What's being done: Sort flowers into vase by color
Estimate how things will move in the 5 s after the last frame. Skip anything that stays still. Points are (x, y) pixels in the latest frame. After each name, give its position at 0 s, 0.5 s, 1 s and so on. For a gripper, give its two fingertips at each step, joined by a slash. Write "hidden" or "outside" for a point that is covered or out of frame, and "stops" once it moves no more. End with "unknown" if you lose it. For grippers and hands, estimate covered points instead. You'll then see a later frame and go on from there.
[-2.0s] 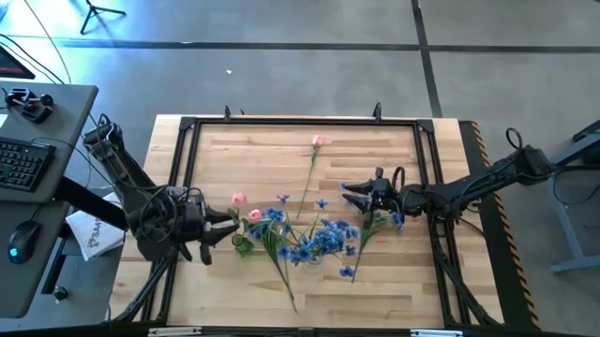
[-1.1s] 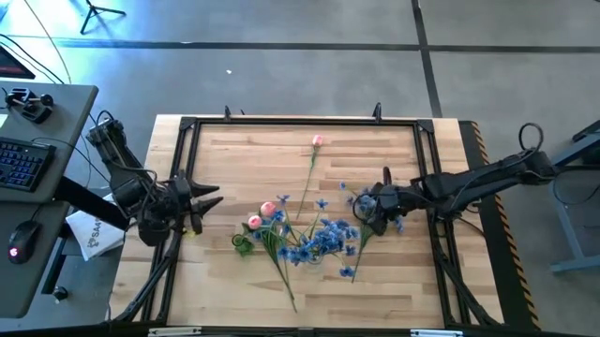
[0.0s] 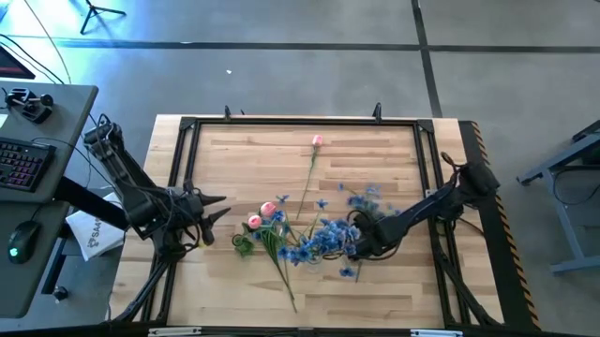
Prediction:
blue cornflower bunch: (366, 221) (372, 209) (377, 208) (379, 251) (360, 261) (341, 271) (321, 276) (304, 264) (307, 263) (325, 271) (326, 268)
robot's right gripper: (363, 242)/(373, 238) (374, 237)/(375, 237) (379, 226)/(380, 225) (374, 263)/(374, 263) (360, 274)/(360, 274) (330, 267)/(330, 267) (317, 263)/(317, 263) (314, 262)/(314, 262) (317, 261)/(316, 254) (325, 262)/(325, 246) (334, 265)/(335, 246)

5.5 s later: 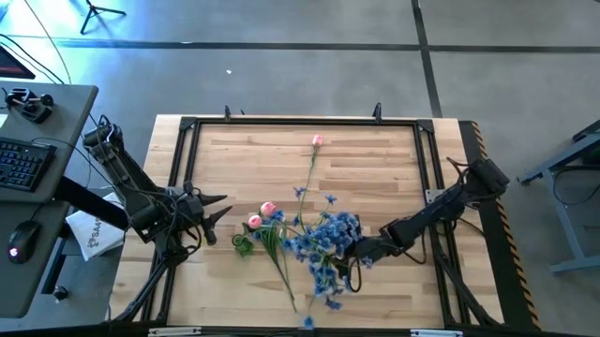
blue cornflower bunch: (327, 265) (326, 256) (334, 234) (357, 192) (364, 169) (368, 152) (368, 141) (362, 138) stops
blue cornflower bunch: (326, 231) (328, 228) (339, 210) (365, 170) (373, 149) (376, 133) (377, 124) (374, 125) stops
clear glass vase: (314, 254) (316, 251) (328, 236) (352, 200) (358, 181) (359, 167) (359, 158) stops
robot's left gripper: (227, 197)/(232, 206) (227, 197)/(232, 206) (228, 197)/(232, 206) (227, 197)/(232, 206) (227, 196)/(232, 205) (227, 197)/(232, 206) (228, 198)/(232, 207) (228, 198)/(232, 207) (228, 198)/(232, 207) (229, 177)/(235, 184) (260, 157)/(263, 164)
robot's right gripper: (318, 257)/(320, 238) (318, 251)/(319, 243) (329, 234)/(331, 227) (350, 194)/(354, 189) (359, 156)/(364, 152) (359, 155)/(369, 147) (357, 161)/(368, 153) (357, 166)/(367, 158) (365, 184)/(376, 177) (343, 221)/(351, 210) (341, 220)/(349, 208)

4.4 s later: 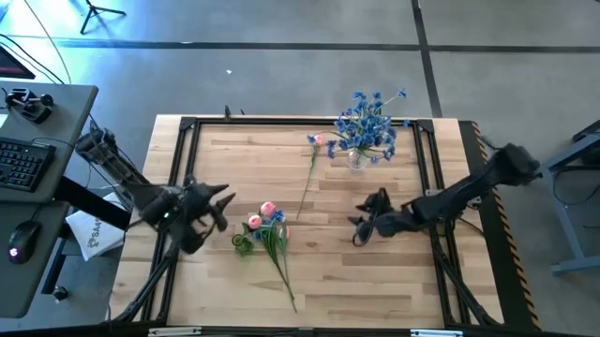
pink tulip: (310, 170) (310, 170) (310, 170) (313, 171) (317, 172) (321, 173) (303, 168) (285, 164) (267, 159) (239, 195) (234, 230)
robot's left gripper: (229, 185)/(235, 192) (254, 164)/(258, 171) (278, 156)/(281, 162) (304, 163)/(307, 172) (308, 163)/(313, 173) (314, 168)/(319, 177) (308, 172)/(308, 172) (278, 168)/(278, 168) (259, 166)/(259, 166) (236, 201)/(236, 201) (241, 232)/(241, 232)
robot's right gripper: (348, 217)/(356, 207) (341, 221)/(349, 208) (327, 213)/(336, 203) (315, 207)/(324, 197) (326, 214)/(335, 203) (328, 215)/(337, 204) (330, 217)/(339, 206) (331, 218)/(339, 207) (325, 220)/(333, 208) stops

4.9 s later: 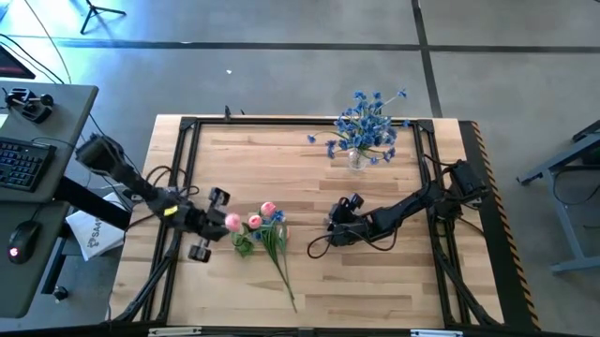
pink tulip: (230, 227) (249, 243) (253, 241) (257, 234) (262, 229) (264, 222) (265, 220) (265, 220) (258, 227) stops
robot's left gripper: (234, 228)/(234, 228) (251, 241)/(251, 241) (250, 238)/(250, 238) (252, 235)/(252, 235) (256, 229)/(256, 230) (249, 227)/(249, 234) (236, 231)/(236, 238) (226, 237)/(226, 245) (229, 238)/(229, 246) (229, 231)/(230, 238) (229, 230)/(231, 237)
robot's right gripper: (324, 219)/(332, 207) (323, 220)/(330, 208) (322, 221)/(330, 208) (322, 222)/(329, 209) (322, 222)/(329, 209) (321, 222)/(329, 209) (305, 233)/(309, 218) (286, 208)/(289, 201) (260, 200)/(260, 199) (283, 210)/(283, 209) (260, 219)/(260, 219)

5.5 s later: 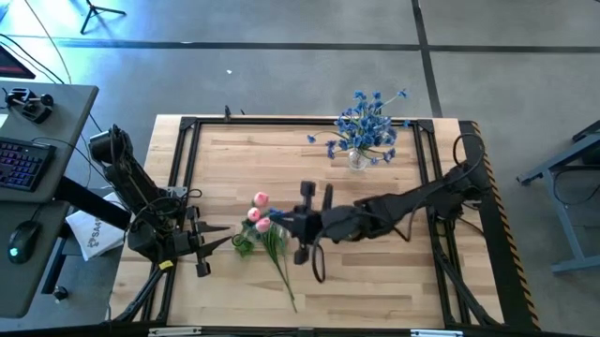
blue cornflower bunch: (273, 246) (273, 246) (273, 246) (273, 246) (273, 245) (272, 244) (284, 243) (313, 242) (329, 234) (333, 222) (337, 214)
pink tulip: (285, 255) (285, 255) (285, 255) (285, 255) (286, 253) (288, 251) (299, 249) (321, 245) (332, 238) (335, 231) (332, 228)
robot's right gripper: (271, 218)/(271, 218) (267, 223)/(267, 223) (283, 228)/(283, 228) (299, 237)/(300, 235) (277, 272)/(279, 262) (274, 264)/(278, 255) (297, 255)/(297, 255) (336, 264)/(336, 264) (350, 256)/(350, 256) (362, 228)/(362, 228) (325, 238)/(325, 238)

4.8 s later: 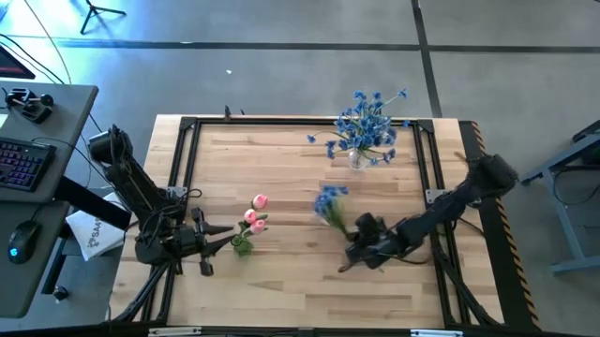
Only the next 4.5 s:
blue cornflower bunch: (336, 214) (340, 213) (344, 211) (341, 214) (327, 226) (312, 238) (308, 248) (319, 253) (331, 259) (332, 261)
pink tulip: (337, 227) (326, 230) (315, 234) (308, 237) stops
robot's left gripper: (232, 229)/(234, 236) (232, 229)/(234, 236) (232, 229)/(234, 236) (234, 225)/(236, 232) (239, 213)/(241, 219) (227, 227)/(229, 234) (228, 267)/(226, 275) (254, 266)/(253, 273) (282, 245)/(284, 259) (299, 243)/(300, 256)
robot's right gripper: (348, 235)/(348, 235) (312, 235)/(312, 235) (355, 231)/(355, 231) (350, 231)/(359, 226) (349, 229)/(350, 228) (322, 242)/(322, 242) (314, 262)/(314, 262) (313, 255)/(313, 255) (309, 259)/(309, 259) (308, 260)/(308, 259)

